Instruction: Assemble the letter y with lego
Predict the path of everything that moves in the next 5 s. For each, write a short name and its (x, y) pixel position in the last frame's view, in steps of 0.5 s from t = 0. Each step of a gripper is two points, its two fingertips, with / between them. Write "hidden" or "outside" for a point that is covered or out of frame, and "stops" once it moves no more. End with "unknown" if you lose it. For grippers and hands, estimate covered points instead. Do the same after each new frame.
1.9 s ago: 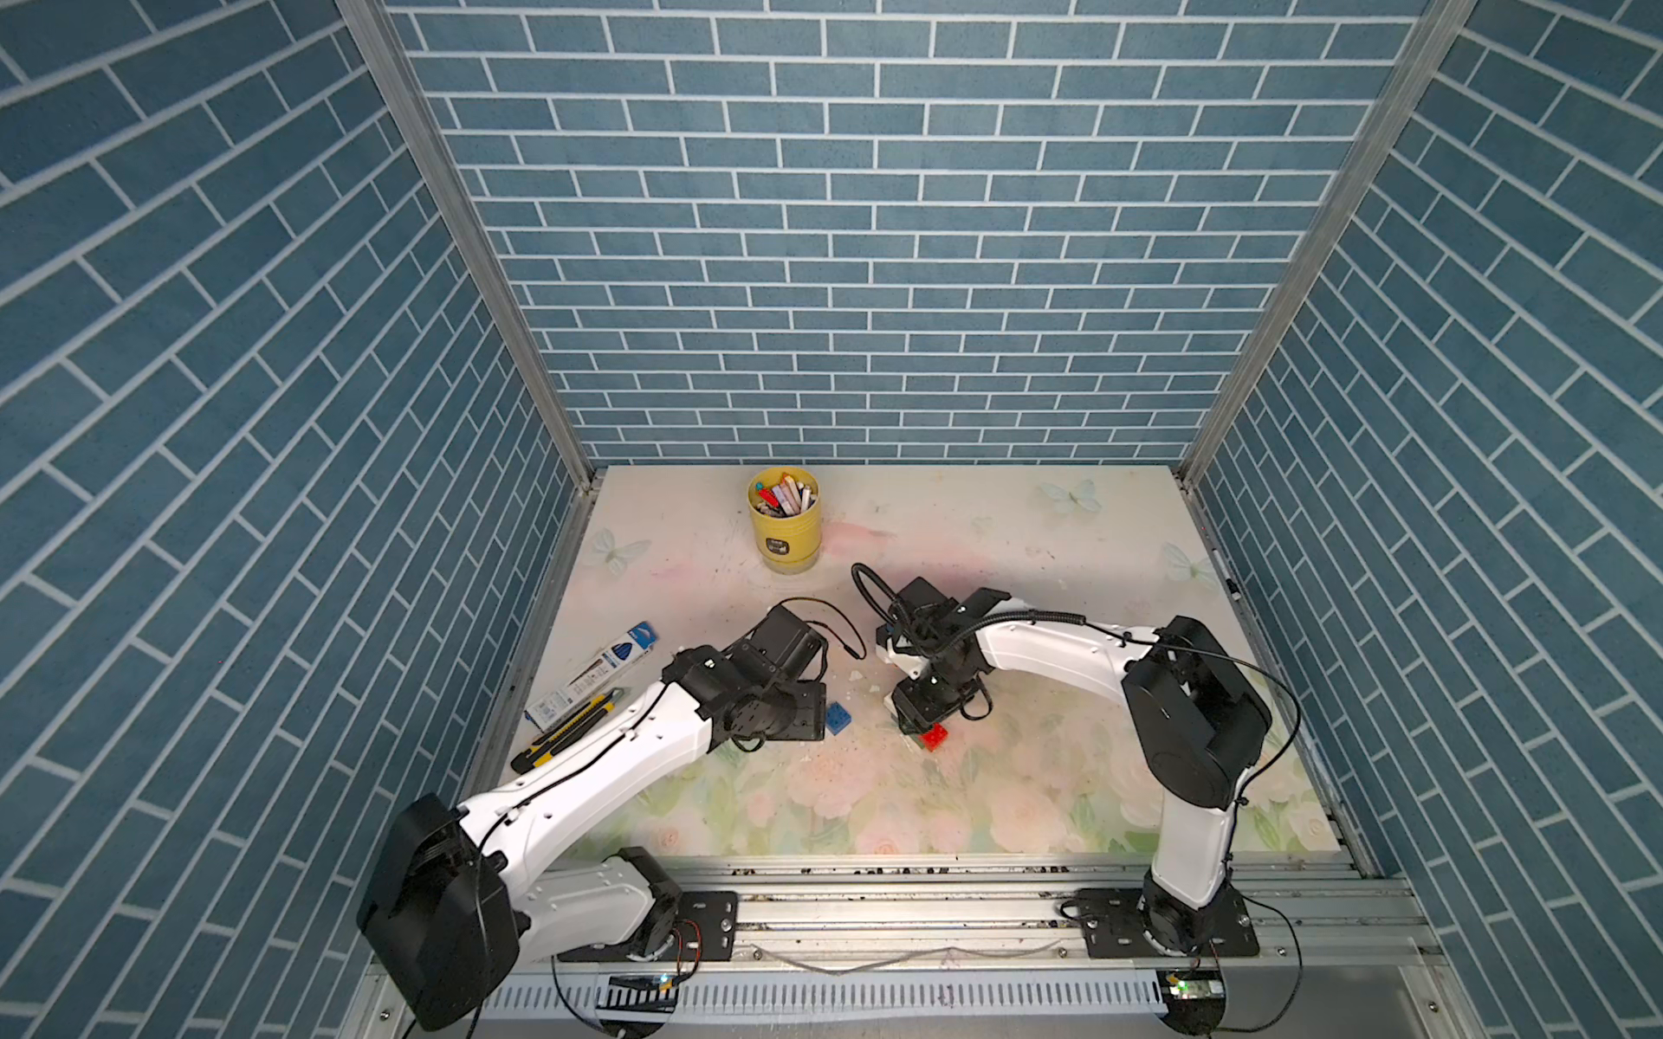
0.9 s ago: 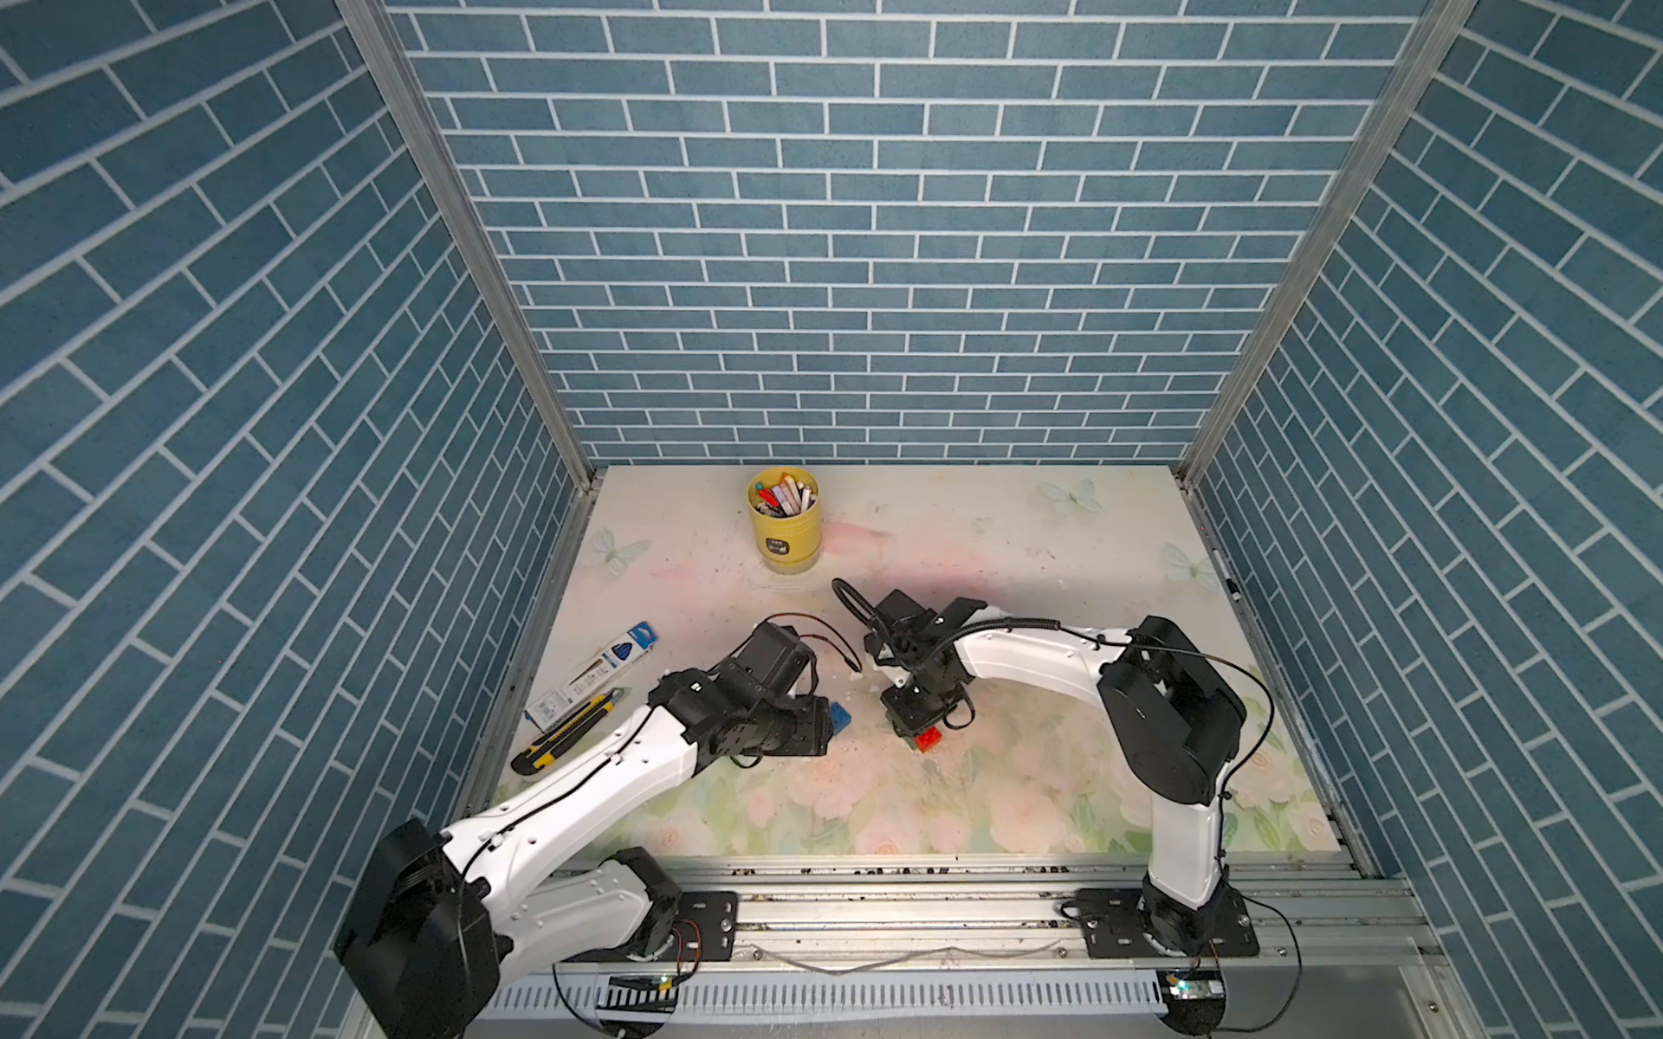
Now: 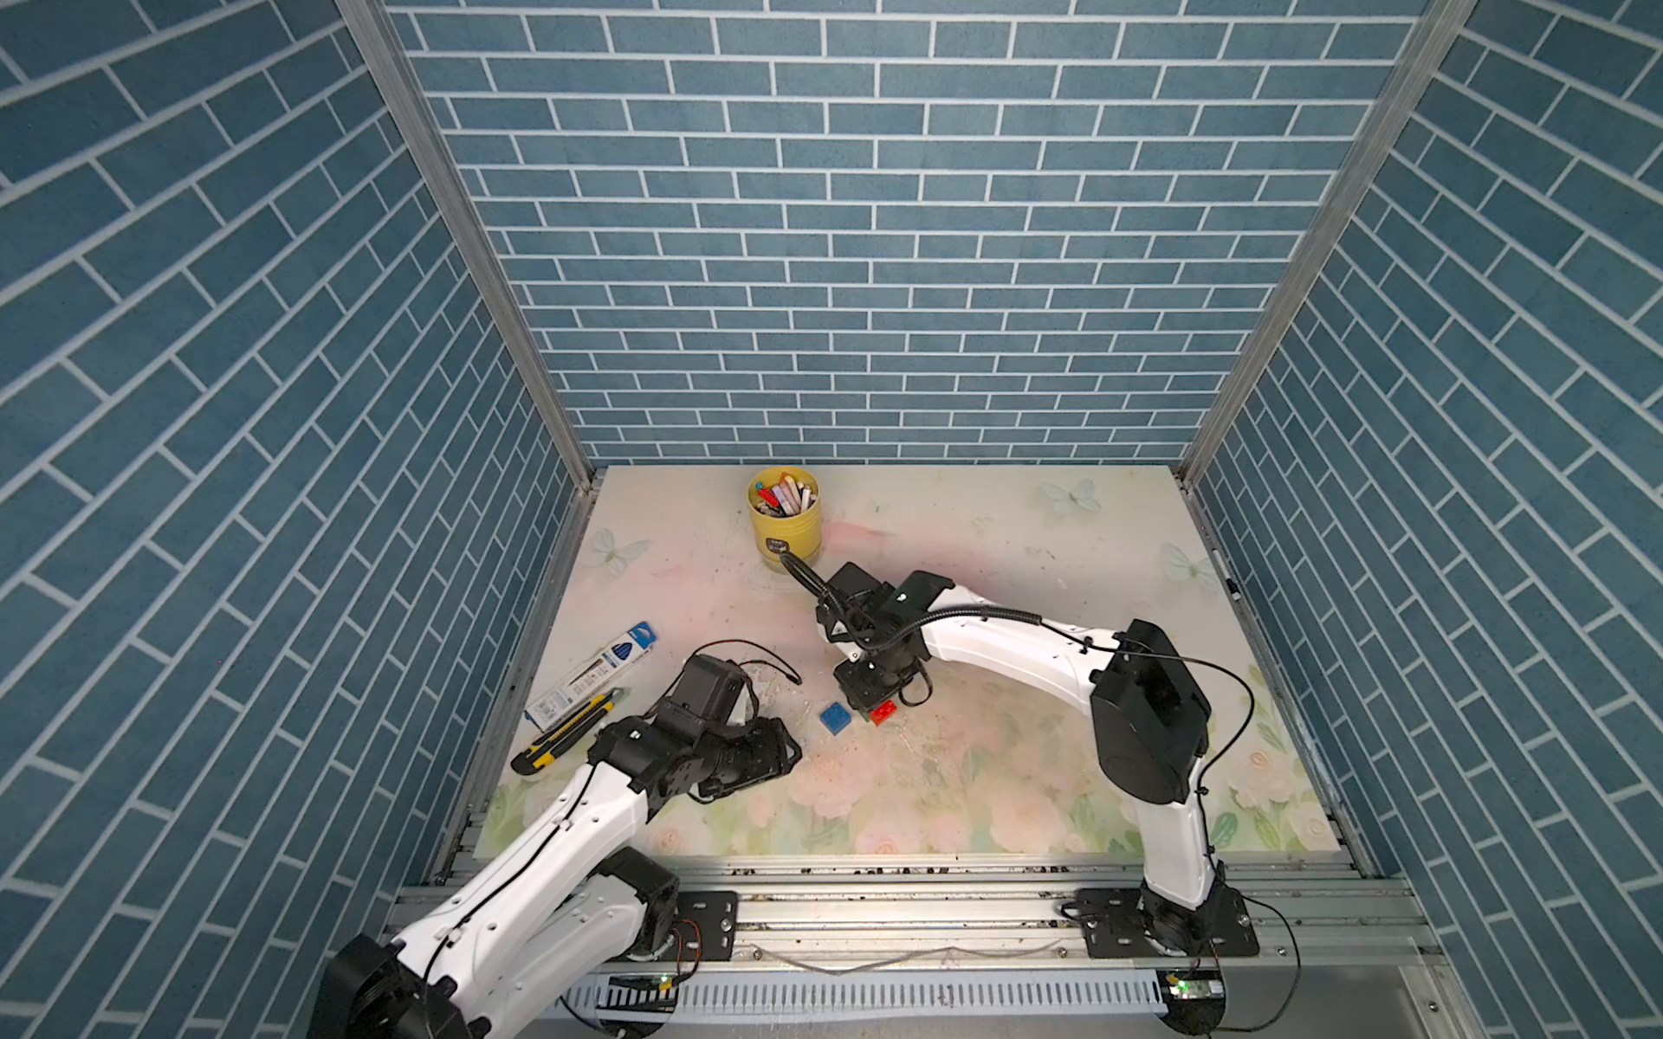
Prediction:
white, green and red lego piece: (870, 694) (851, 702) (843, 708) (840, 711) (839, 712) (839, 710) (839, 709) (839, 709) (879, 697) (945, 696) (959, 695)
robot's left gripper: (761, 768)/(800, 753) (759, 773)/(797, 757) (759, 775)/(796, 759) (757, 779)/(795, 763) (757, 781)/(794, 765) (756, 783)/(793, 767) (756, 783)/(793, 767) (755, 784)/(793, 768) (758, 769)/(796, 753) (777, 747)/(815, 734) (794, 743)/(832, 732)
robot's right gripper: (852, 705)/(868, 693) (832, 716)/(848, 703) (827, 724)/(843, 711) (827, 725)/(842, 710) (826, 725)/(842, 710) (825, 722)/(841, 709) (825, 723)/(842, 709) (826, 721)/(842, 708) (864, 705)/(881, 693) (938, 700)/(957, 691) (950, 699)/(969, 692)

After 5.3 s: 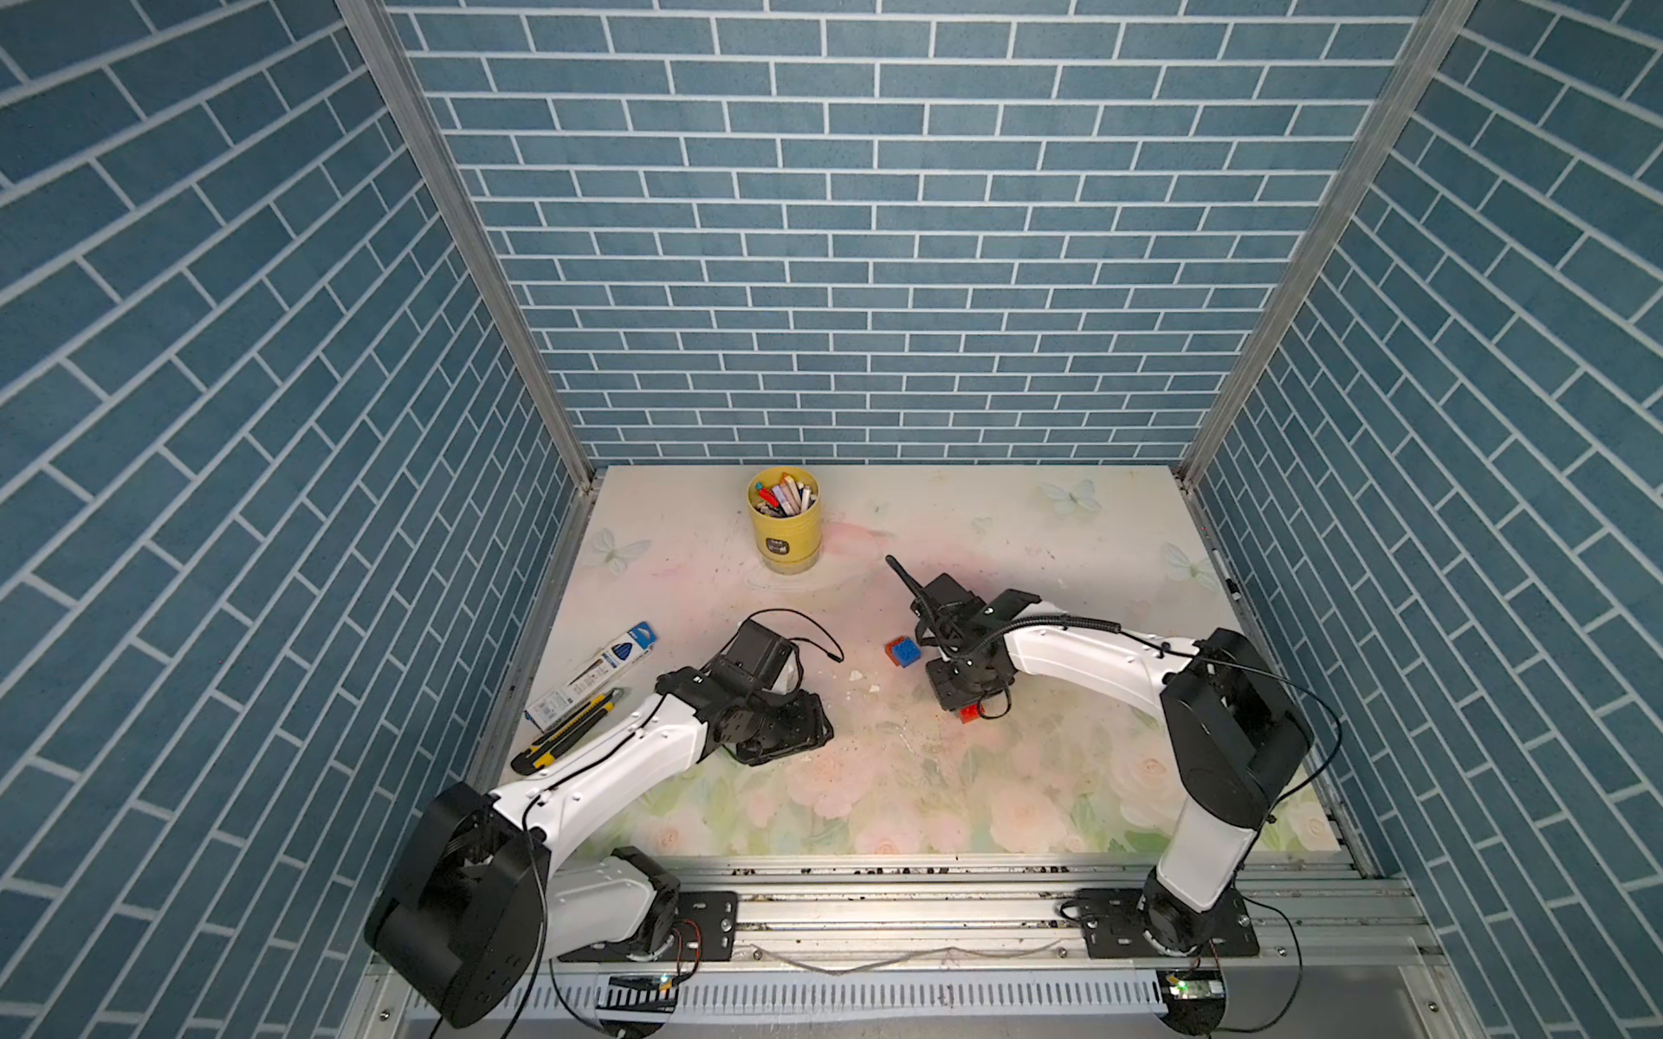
blue and red lego piece: (902, 649) (902, 649) (902, 649) (902, 649) (902, 649) (870, 686) stops
robot's left gripper: (794, 744)/(832, 733) (795, 744)/(833, 733) (800, 730)/(840, 719) (807, 711)/(847, 701) (805, 712)/(845, 702) (796, 715)/(836, 706) (785, 727)/(826, 717) (800, 716)/(838, 707) (818, 718)/(854, 707) (822, 713)/(852, 701) (840, 703)/(866, 693)
robot's right gripper: (948, 696)/(967, 689) (946, 701)/(978, 689) (925, 662)/(959, 648) (898, 658)/(929, 646) (893, 657)/(911, 650) (869, 691)/(884, 679) (862, 707)/(884, 685) (884, 685)/(910, 664) (916, 699)/(944, 682) stops

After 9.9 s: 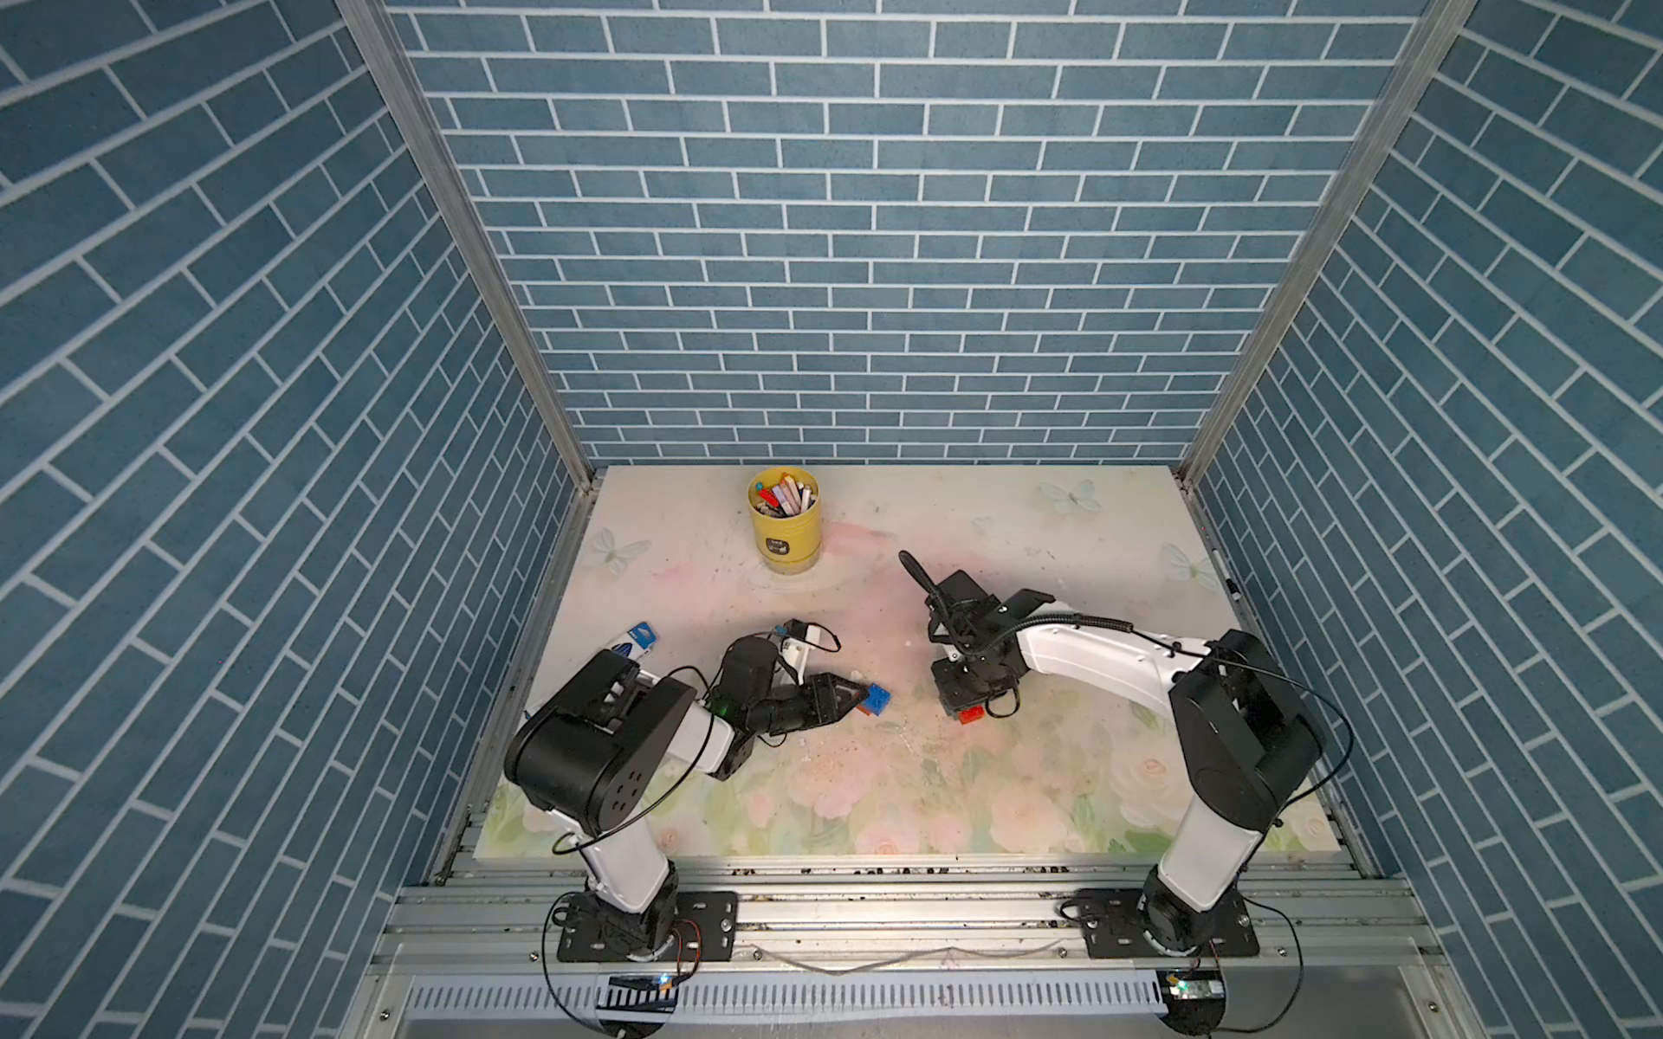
white, green and red lego piece: (959, 694) (946, 688) (907, 681) (895, 683) (888, 686) stops
robot's right gripper: (947, 700)/(965, 694) (930, 700)/(945, 689) (901, 693)/(914, 679) (892, 700)/(903, 684) (886, 702)/(896, 686) (884, 703)/(894, 687) stops

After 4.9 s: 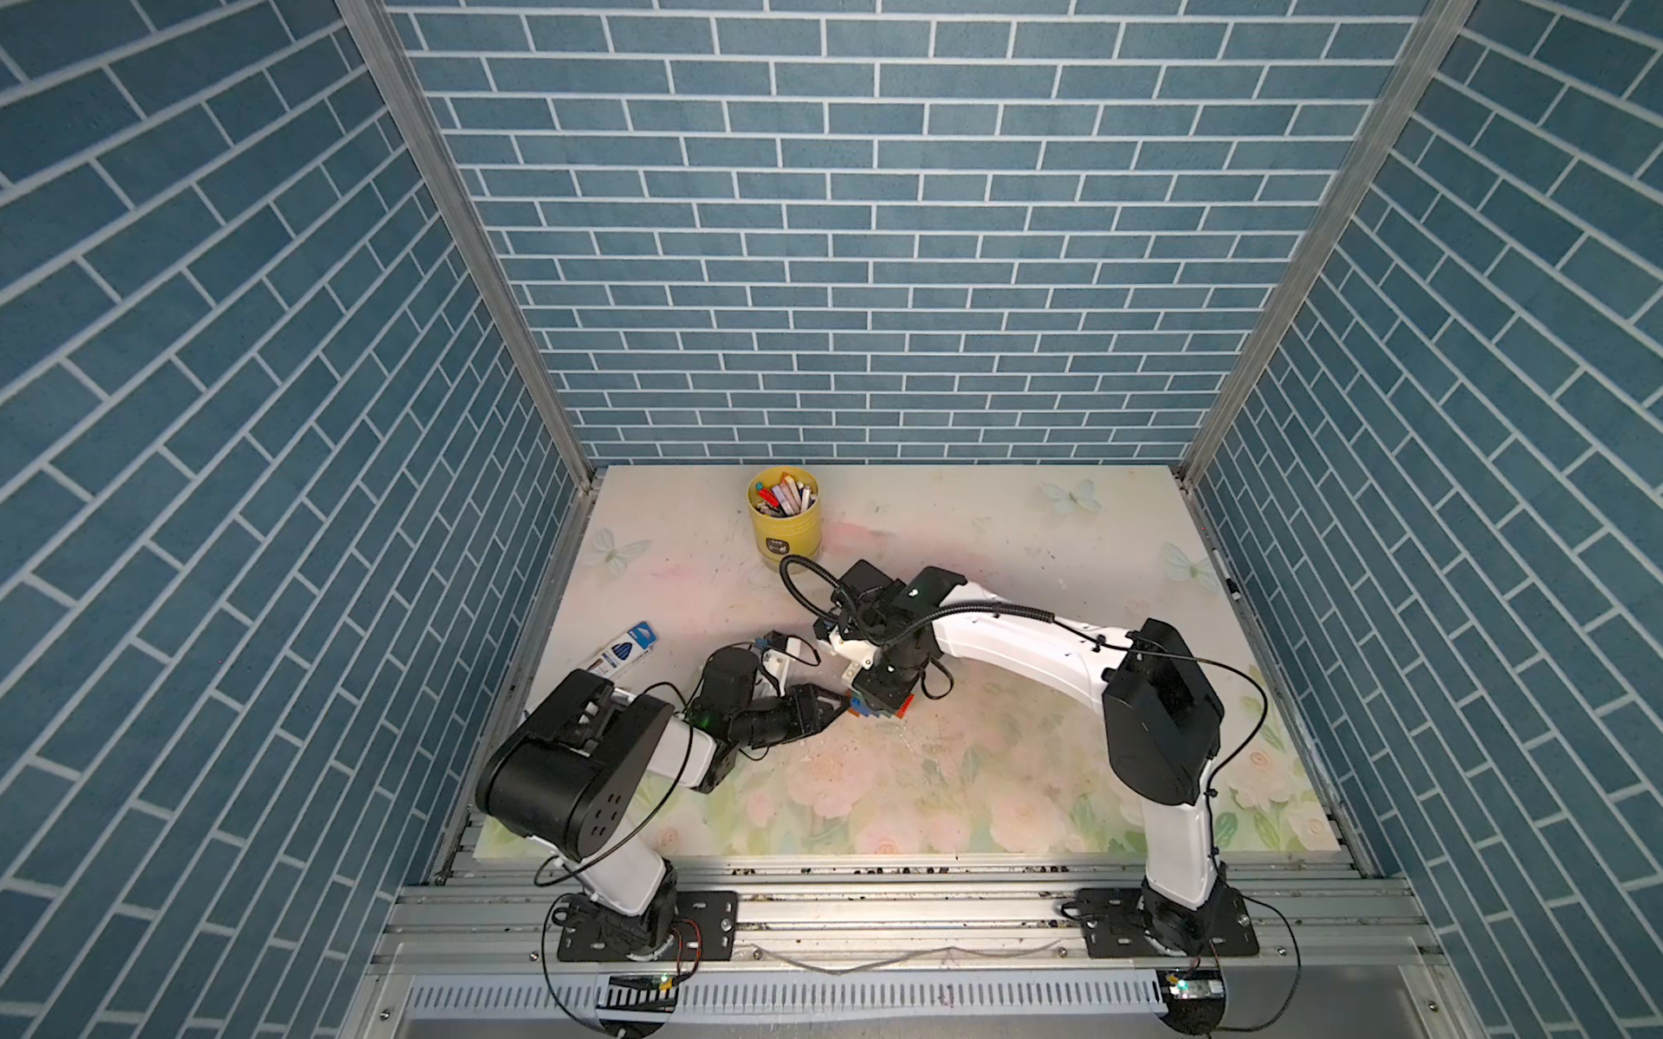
robot's left gripper: (831, 711)/(846, 705) (815, 717)/(832, 709) (778, 730)/(800, 719) (772, 742)/(795, 729) stops
robot's right gripper: (873, 705)/(884, 689) (873, 705)/(884, 689) (880, 702)/(893, 688) (890, 688)/(902, 680) (883, 683)/(893, 678) (880, 690)/(888, 688) (882, 689)/(889, 688) (883, 687)/(892, 688) (894, 678)/(906, 680) (931, 686)/(945, 687) (911, 714)/(923, 713)

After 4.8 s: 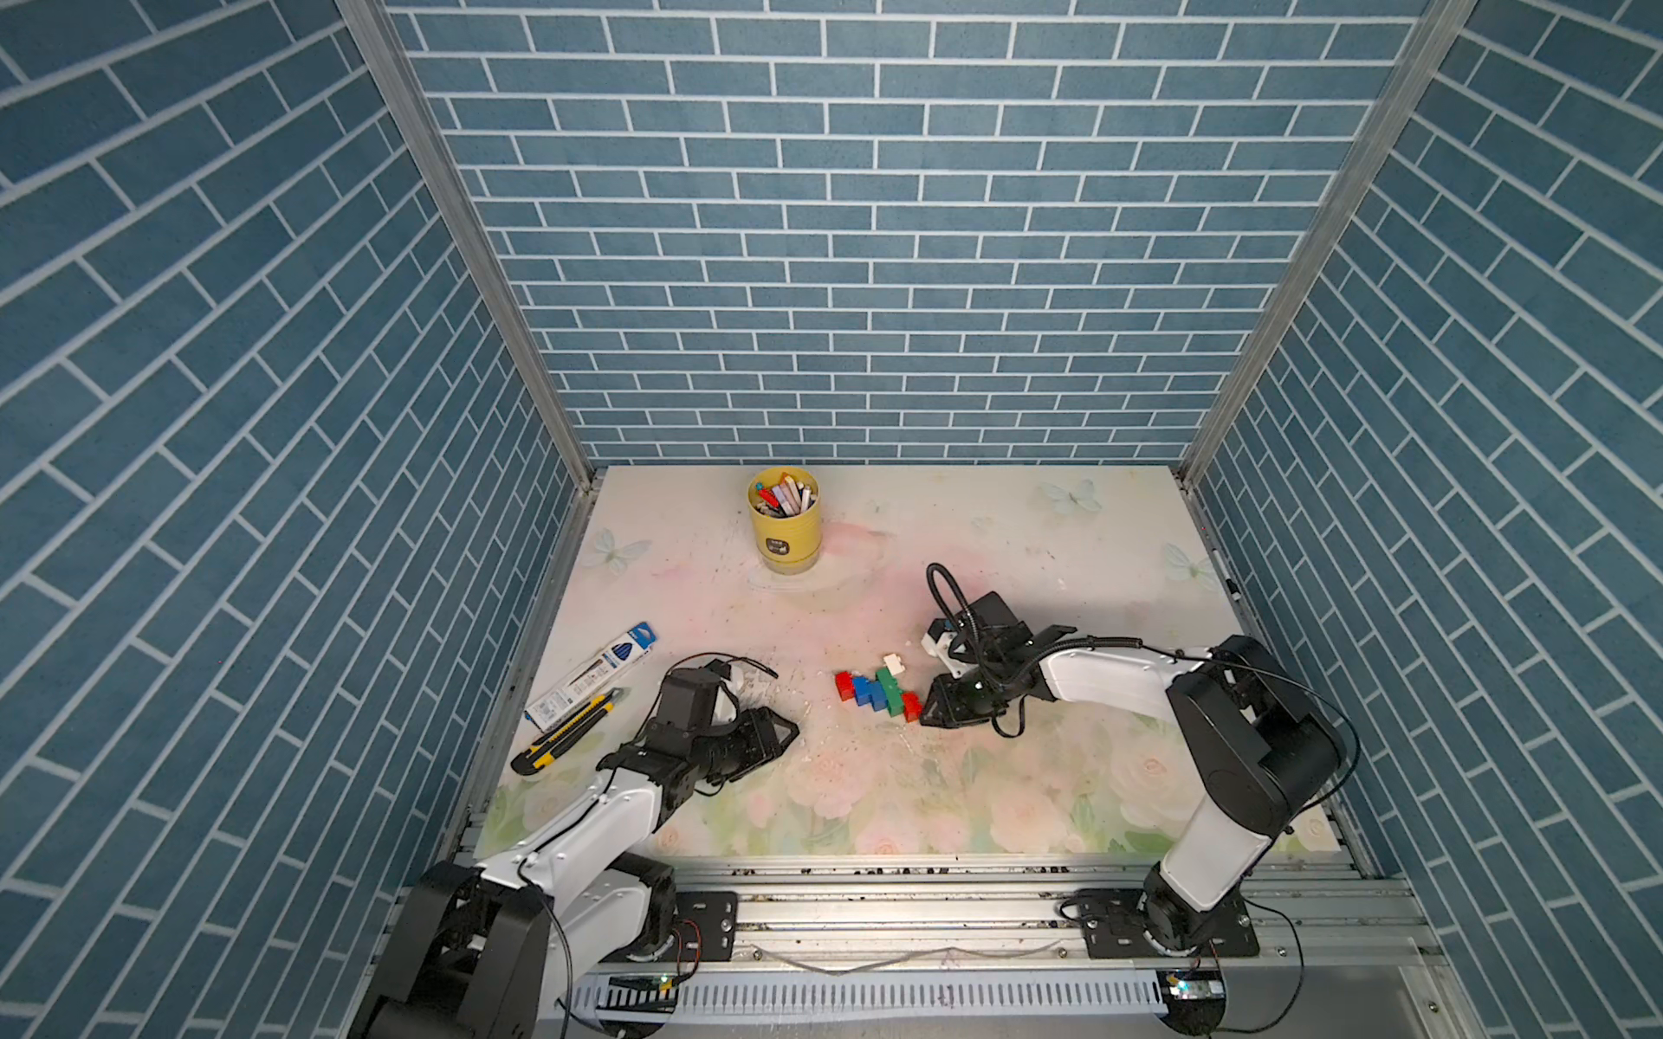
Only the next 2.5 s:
white, green and red lego piece: (899, 688) (885, 671) (873, 657) stops
robot's left gripper: (772, 744)/(798, 730) (772, 746)/(799, 732) (772, 748)/(799, 734) (764, 714)/(804, 696) (701, 584)/(768, 572) (634, 608)/(696, 603)
robot's right gripper: (921, 720)/(934, 718) (908, 699)/(921, 698) (898, 668)/(912, 667) (918, 671)/(950, 667) (1024, 597)/(1088, 603) (1127, 627)/(1195, 639)

